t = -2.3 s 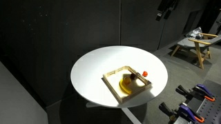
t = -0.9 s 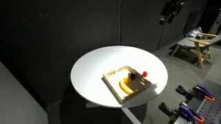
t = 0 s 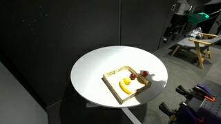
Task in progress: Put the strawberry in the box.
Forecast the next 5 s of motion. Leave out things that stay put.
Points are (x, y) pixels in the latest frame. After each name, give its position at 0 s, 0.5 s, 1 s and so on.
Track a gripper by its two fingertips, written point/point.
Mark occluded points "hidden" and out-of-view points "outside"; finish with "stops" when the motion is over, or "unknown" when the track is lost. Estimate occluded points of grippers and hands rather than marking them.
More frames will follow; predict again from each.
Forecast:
gripper: (172, 41)/(165, 44) (167, 49)/(161, 53) (161, 57)/(156, 61) (154, 62)/(149, 67) (152, 66)/(146, 70) (150, 66)/(145, 70) (150, 67)/(144, 70) (152, 69)/(145, 72) (151, 69)/(145, 73) stops

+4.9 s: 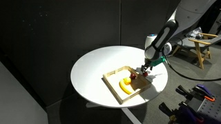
red strawberry: (145, 74) (145, 74) (147, 73) (148, 71) (148, 66) (145, 62) (140, 60) (137, 63) (137, 67) (136, 68) (133, 69)
gripper: (151, 70)/(144, 74) (151, 70)/(144, 74) (150, 72)/(146, 74) (150, 70)/(147, 72) (151, 66)/(147, 68) (148, 61)/(144, 63) (141, 59)/(138, 61) (139, 62)/(136, 64) (139, 66)/(136, 69) (138, 68)/(135, 70) (135, 67)/(131, 70)

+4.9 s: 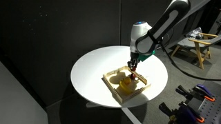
red strawberry: (133, 69) (131, 69) (130, 69) (129, 69) (129, 71) (126, 72) (127, 71) stops
gripper: (136, 68)/(132, 70) (132, 66)/(129, 68) (131, 67)/(127, 69) (132, 68)/(128, 70) (132, 69)/(129, 72) (134, 68)/(127, 72) (137, 66)/(129, 71) (142, 63)/(135, 68) (148, 60)/(142, 65) (158, 59)/(152, 64) (168, 56)/(162, 62)

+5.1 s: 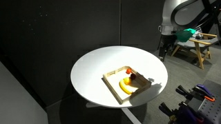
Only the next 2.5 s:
gripper: (169, 56)/(163, 61) (180, 51)/(173, 56) (190, 46)/(183, 52) (194, 43)/(186, 47) (195, 40)/(187, 44) (195, 40)/(187, 44)

